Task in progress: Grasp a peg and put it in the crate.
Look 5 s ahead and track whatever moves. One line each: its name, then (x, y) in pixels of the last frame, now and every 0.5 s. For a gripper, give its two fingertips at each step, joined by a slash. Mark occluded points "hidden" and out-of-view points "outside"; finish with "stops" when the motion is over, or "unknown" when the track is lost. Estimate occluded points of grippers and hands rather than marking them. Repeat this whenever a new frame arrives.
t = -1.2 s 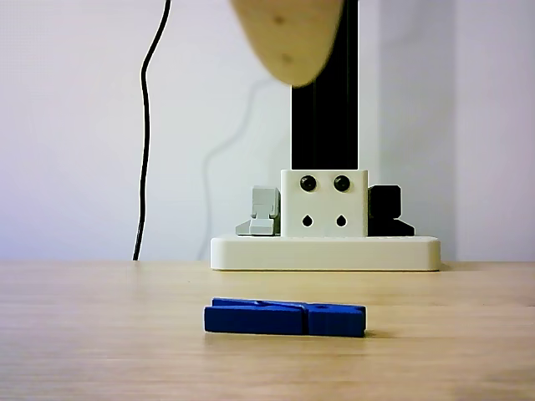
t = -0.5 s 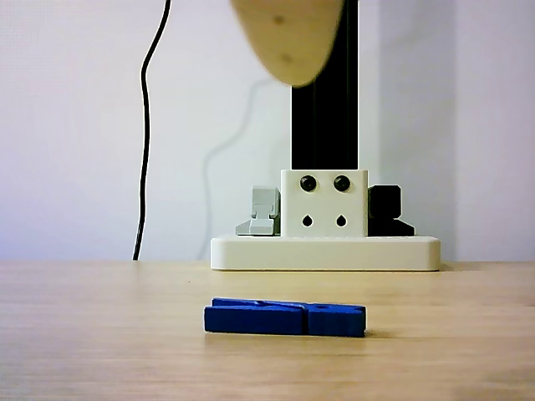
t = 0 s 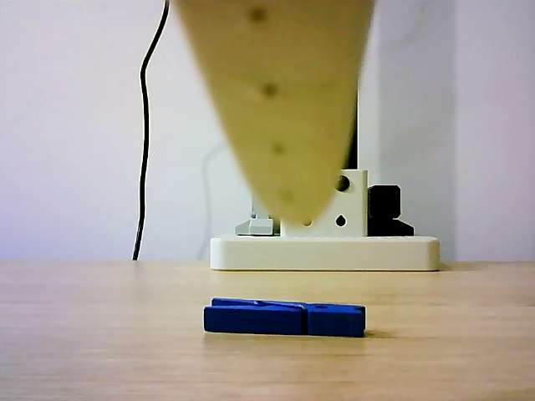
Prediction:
blue clothes peg: (285, 318) (285, 318) (305, 316) (310, 316) (310, 316) (309, 226) (307, 113) (306, 0) (310, 79) (310, 112) hidden
white robot gripper: (296, 222)/(301, 209) (301, 186)/(312, 164) (298, 205)/(313, 182) (297, 273)/(316, 246) (296, 328)/(316, 298) outside outside outside (334, 82)/(287, 79) (334, 114)/(287, 111) outside

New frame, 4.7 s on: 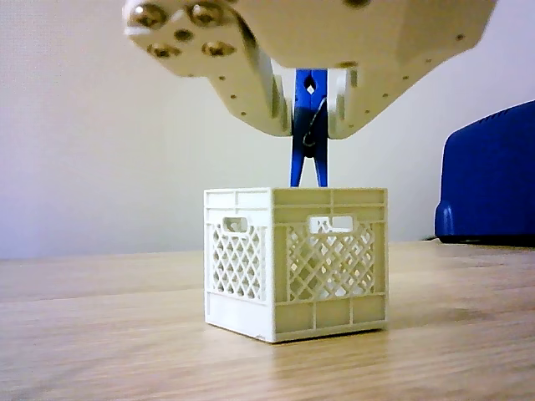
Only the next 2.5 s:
white robot gripper: (334, 135)/(288, 133) outside outside outside outside (294, 18)/(298, 8)

